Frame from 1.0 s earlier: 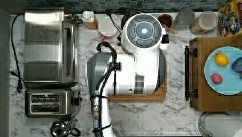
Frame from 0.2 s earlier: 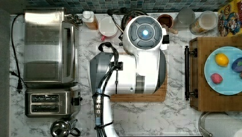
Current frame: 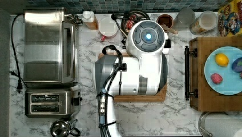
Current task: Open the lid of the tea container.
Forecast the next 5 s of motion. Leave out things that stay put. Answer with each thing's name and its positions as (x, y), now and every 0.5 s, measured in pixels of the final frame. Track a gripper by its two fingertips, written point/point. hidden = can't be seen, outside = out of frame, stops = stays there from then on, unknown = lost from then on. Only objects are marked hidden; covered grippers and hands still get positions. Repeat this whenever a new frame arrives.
gripper: (138, 52)/(135, 50) (152, 68)/(143, 59) (162, 77)/(150, 64) (161, 80)/(151, 65) (162, 79)/(152, 65) (162, 79)/(153, 66) (160, 80)/(151, 68) (157, 81)/(147, 69) (158, 81)/(149, 69) (157, 80)/(150, 71) (157, 78)/(152, 72)

